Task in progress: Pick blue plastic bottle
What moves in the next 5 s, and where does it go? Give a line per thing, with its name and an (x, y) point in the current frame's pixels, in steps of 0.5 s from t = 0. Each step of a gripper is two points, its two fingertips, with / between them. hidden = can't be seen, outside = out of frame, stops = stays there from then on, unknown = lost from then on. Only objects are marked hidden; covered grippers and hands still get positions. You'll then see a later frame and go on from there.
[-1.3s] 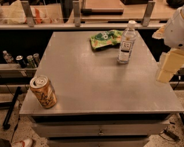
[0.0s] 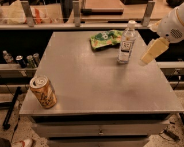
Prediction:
clear plastic bottle with white cap: (127, 44) (127, 44) (127, 44) (127, 44) (127, 44) (127, 44) (127, 44) (126, 44) (126, 44) (127, 39) (129, 34)
robot gripper: (141, 63)/(143, 53) (138, 64)/(140, 53) (133, 63)/(135, 52) (127, 60)/(129, 49) (121, 58)/(123, 47) (118, 56)/(121, 45) (116, 54)/(119, 43) (115, 50)/(119, 44) (116, 48)/(119, 44) (117, 44)/(121, 39) (119, 39)/(122, 35)

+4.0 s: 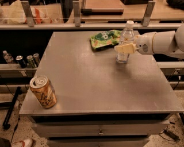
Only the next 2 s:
clear plastic bottle with white cap: (126, 44) (127, 39) (129, 34) (131, 28) (134, 23)
robot gripper: (116, 48)/(119, 44) (117, 44)/(121, 39) (119, 39)/(122, 35) (121, 34)/(124, 30) (124, 29)/(127, 25)

